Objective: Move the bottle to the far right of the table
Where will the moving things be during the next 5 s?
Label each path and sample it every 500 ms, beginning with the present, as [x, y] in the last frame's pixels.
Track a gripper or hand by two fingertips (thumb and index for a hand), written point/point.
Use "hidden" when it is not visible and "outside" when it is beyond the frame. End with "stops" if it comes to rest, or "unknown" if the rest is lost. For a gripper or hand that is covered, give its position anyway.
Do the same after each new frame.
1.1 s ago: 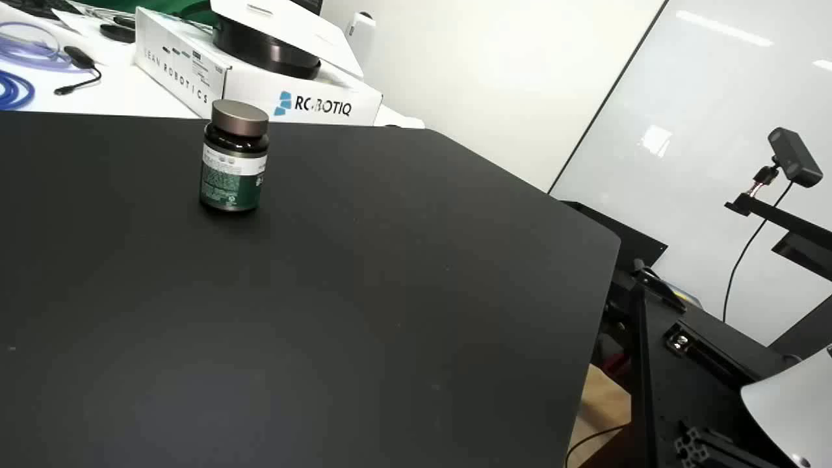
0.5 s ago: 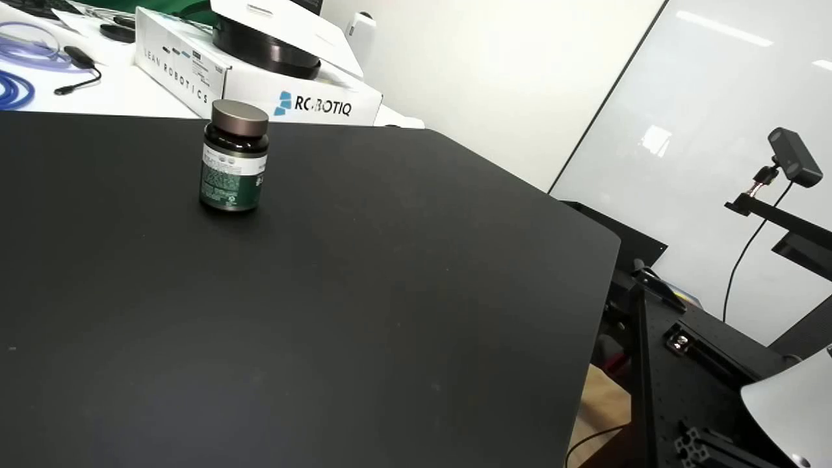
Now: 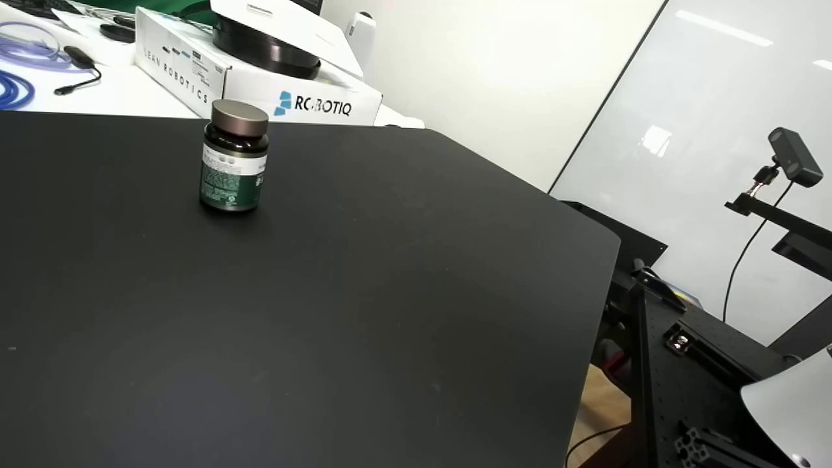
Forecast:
green supplement bottle with metallic cap: [234, 156] [234, 156] [234, 156] [234, 156] [234, 156] [231, 156] [258, 132] [339, 73] [448, 39] [512, 51] [544, 77]
black two-finger gripper: outside [390, 13]/[439, 36] [278, 51]/[345, 71] [213, 74]/[295, 93] [197, 99]/[282, 115] [195, 117]/[269, 127] [233, 99]/[291, 106] [314, 35]/[368, 44] [433, 6]/[473, 12] [506, 20]/[538, 28] [540, 49]/[568, 59]

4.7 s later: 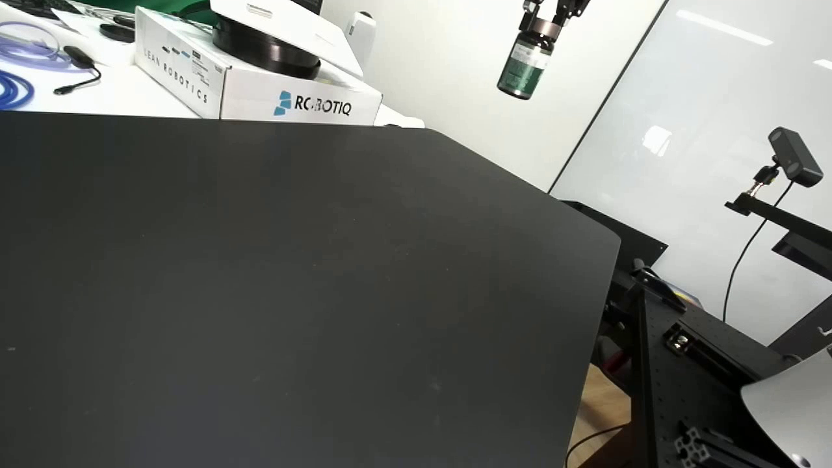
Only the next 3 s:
green supplement bottle with metallic cap: [528, 60] [551, 86] [574, 109] [584, 119] [579, 134] [565, 172] [556, 196]
black two-finger gripper: [524, 29]/[554, 39] [548, 59]/[575, 70] [571, 86]/[596, 97] [580, 96]/[606, 106] [575, 112]/[601, 121] [562, 151]/[586, 162] [554, 177]/[576, 187]
human hand: outside outside [826, 294]/[816, 300] outside outside [829, 306]/[819, 310] [829, 311]/[818, 317]

